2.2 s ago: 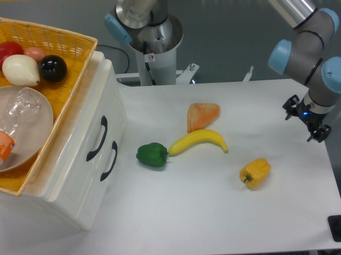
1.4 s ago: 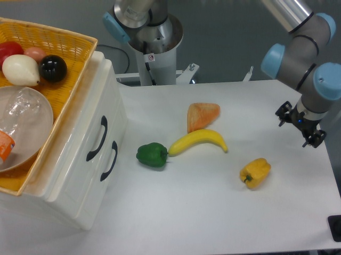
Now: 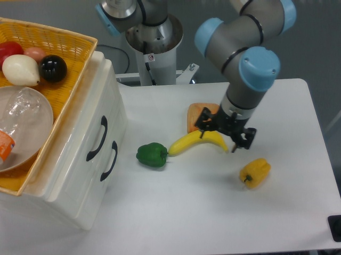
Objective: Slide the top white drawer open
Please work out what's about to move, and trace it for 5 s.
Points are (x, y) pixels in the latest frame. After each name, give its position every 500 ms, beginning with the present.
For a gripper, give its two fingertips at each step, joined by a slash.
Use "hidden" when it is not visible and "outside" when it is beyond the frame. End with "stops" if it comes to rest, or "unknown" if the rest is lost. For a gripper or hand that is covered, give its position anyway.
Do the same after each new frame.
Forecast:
gripper: (231, 147)/(202, 134) (187, 153)/(157, 140) (161, 145)/(132, 131) (147, 143)/(118, 128) (139, 144)/(110, 129) (132, 145)/(104, 130) (131, 146)/(103, 132) (129, 148)/(101, 133) (127, 150)/(99, 136) (126, 152)/(100, 138) (124, 151)/(101, 139)

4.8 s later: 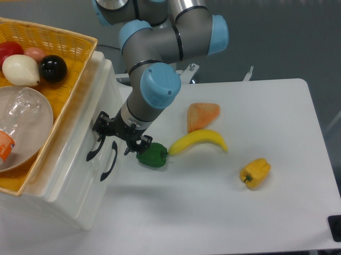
white drawer with black handle: (52, 134) (54, 134) (54, 134) (56, 135) (58, 135) (59, 135) (62, 136) (68, 137) (76, 138) (82, 139) (88, 141)
gripper: (125, 151)/(100, 139) (120, 150)/(101, 140) (119, 150)/(101, 140) (116, 148)/(103, 141) (117, 148)/(105, 142) (116, 146)/(107, 142) (116, 147)/(108, 143) (122, 148)/(116, 145) (130, 149)/(124, 146) (136, 149)/(130, 147) (141, 150)/(136, 148)

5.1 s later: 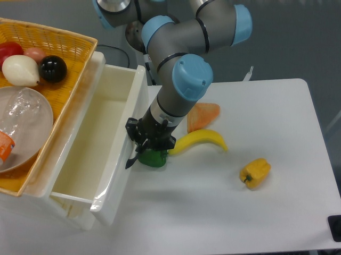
white drawer with black handle: (89, 141) (94, 142) (99, 142) (104, 143) (107, 144) (110, 144) (113, 146) (115, 146) stops
gripper: (143, 151)/(138, 148) (148, 152)/(142, 150) (152, 152)/(147, 150) (157, 153)/(152, 151) (158, 153)/(153, 151) (163, 154)/(159, 153) (165, 157)/(160, 155) (167, 156)/(163, 154) (170, 157)/(160, 153) (172, 157)/(161, 152) (177, 158)/(163, 151)

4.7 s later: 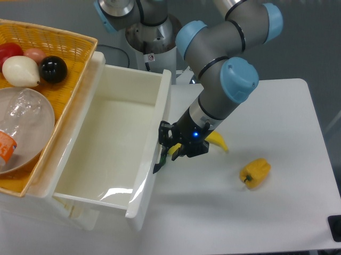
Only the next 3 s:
gripper: (174, 157)/(163, 152) (178, 158)/(163, 151) (188, 157)/(168, 147) (216, 154)/(187, 140) (240, 150)/(212, 137) (268, 152)/(241, 138) (289, 152)/(268, 131)

